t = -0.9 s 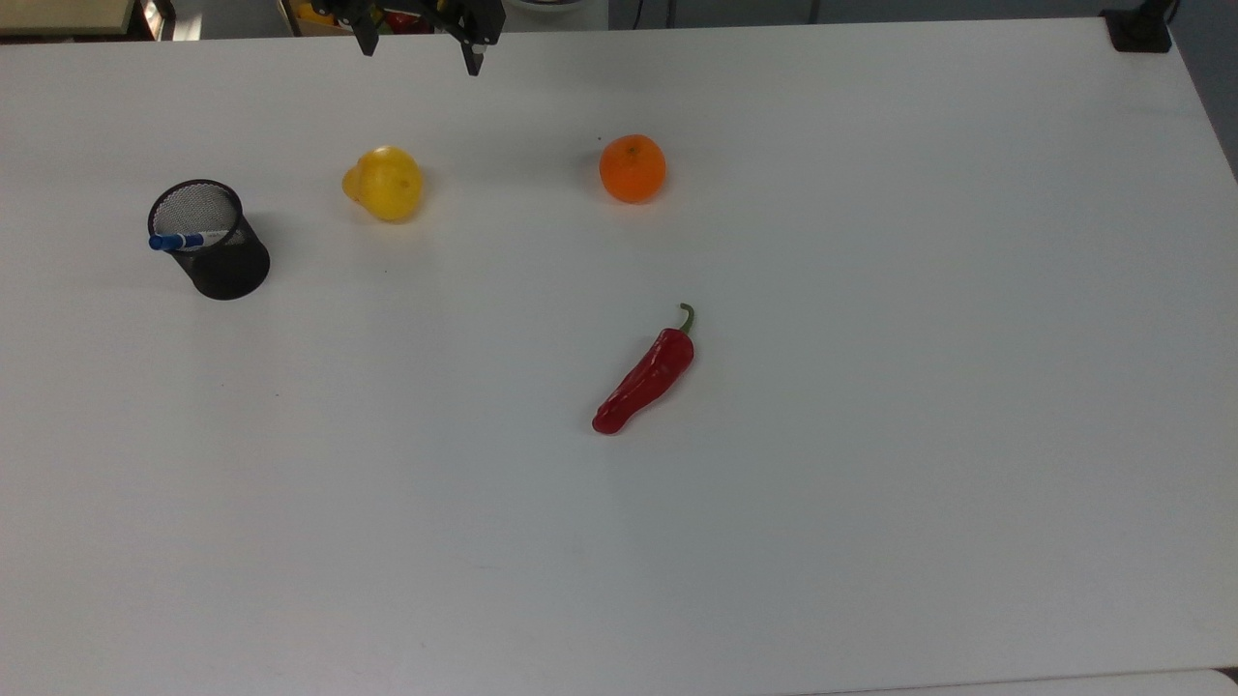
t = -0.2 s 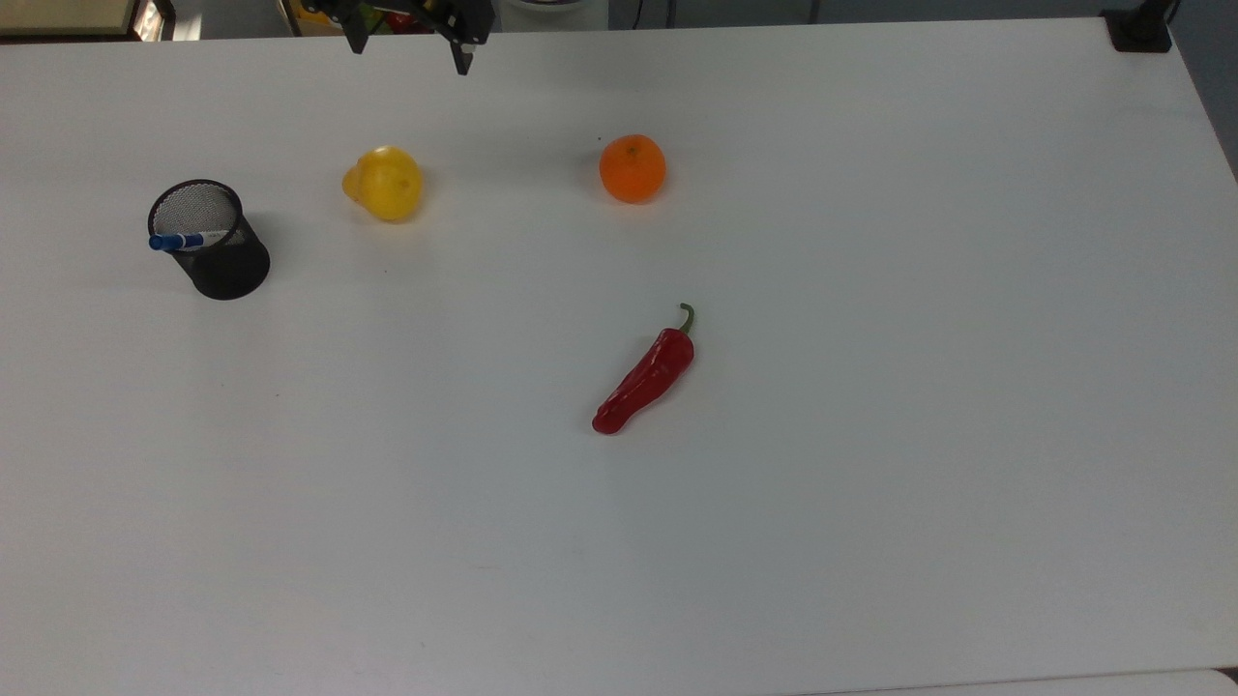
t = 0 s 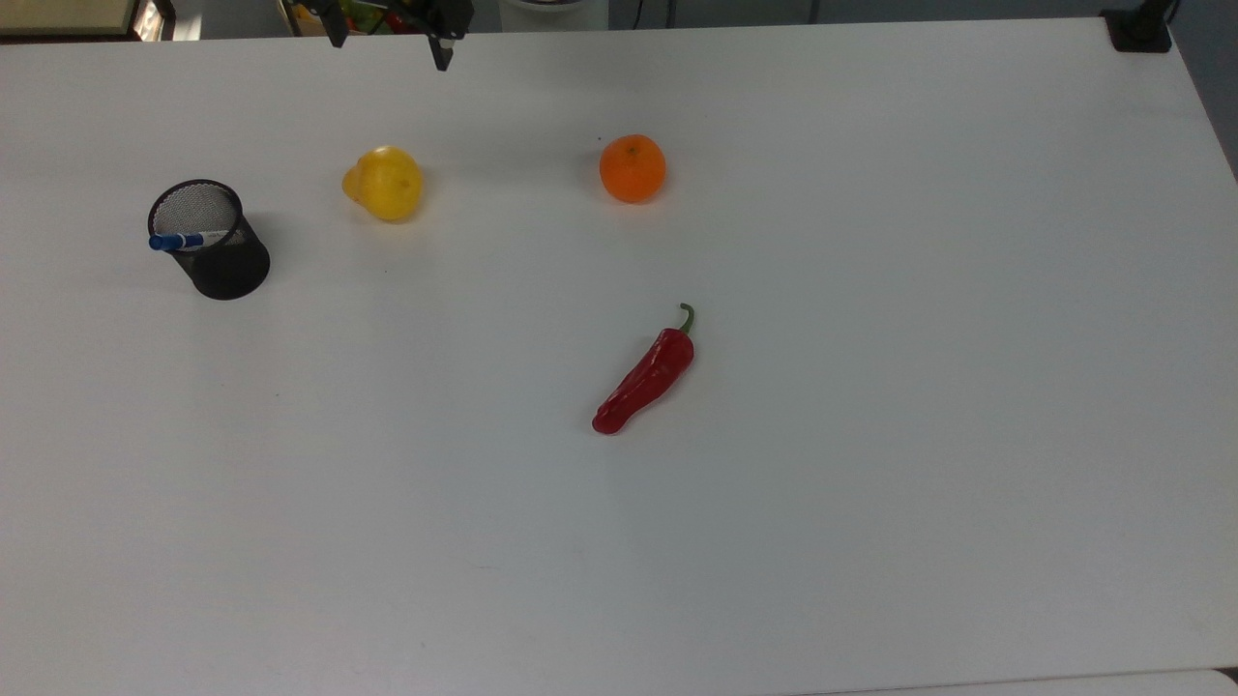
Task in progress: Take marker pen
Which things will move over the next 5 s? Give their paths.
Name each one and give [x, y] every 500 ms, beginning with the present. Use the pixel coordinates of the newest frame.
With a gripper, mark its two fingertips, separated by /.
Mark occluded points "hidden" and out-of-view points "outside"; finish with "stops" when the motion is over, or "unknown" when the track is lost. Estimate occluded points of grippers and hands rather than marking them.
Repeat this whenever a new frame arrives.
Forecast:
blue and white marker pen: [197, 240] [197, 240] [197, 240] [197, 240] [197, 240] [197, 240] [196, 240] [178, 236] [151, 206] [217, 161] [365, 148]
gripper: [346, 43]/[440, 64] [342, 43]/[436, 64] [268, 66]/[359, 94] [170, 160]/[249, 199] [119, 191]/[188, 232] [131, 212]/[183, 243] [142, 243]/[158, 252] [133, 243]/[146, 250] [72, 202]/[86, 210] [127, 150]/[142, 156] [334, 155]/[350, 158]

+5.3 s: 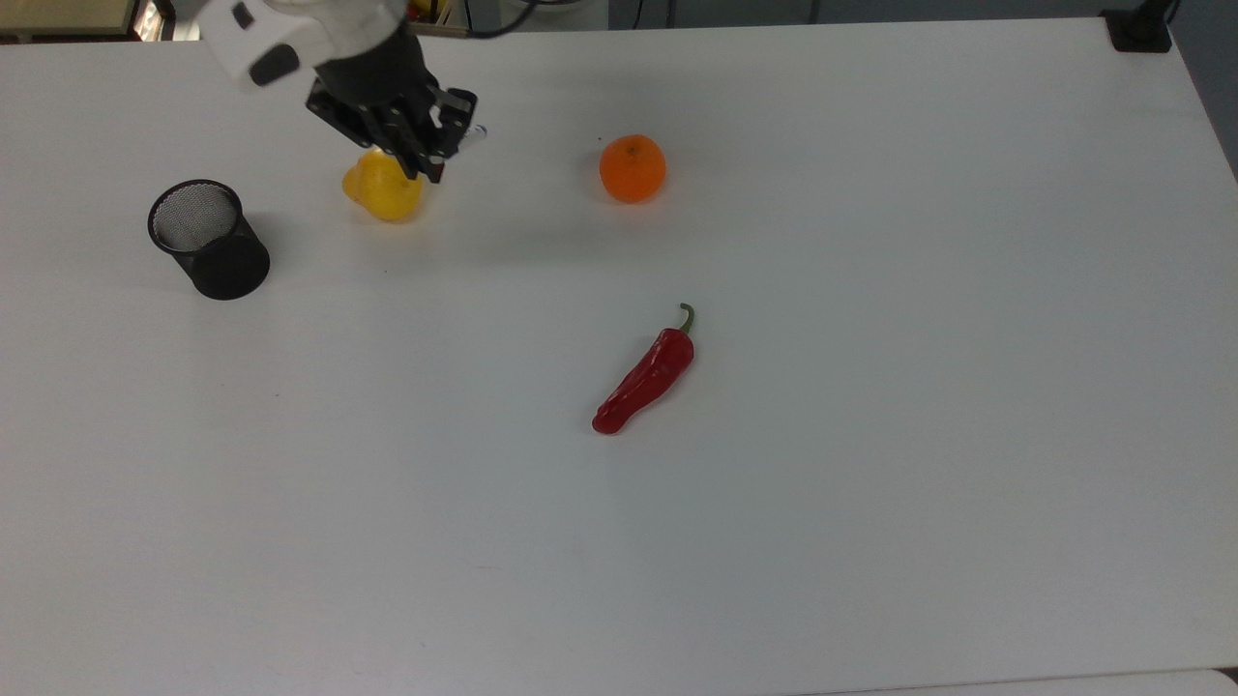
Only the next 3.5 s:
blue and white marker pen: [455, 151] hidden hidden hidden [540, 228] stops
gripper: [415, 172]/[432, 174] [474, 222]/[490, 224] [511, 243]/[526, 244] [529, 259]/[543, 260] [523, 276]/[554, 277] [463, 263]/[549, 270] [384, 177]/[478, 193] [380, 98]/[472, 114]

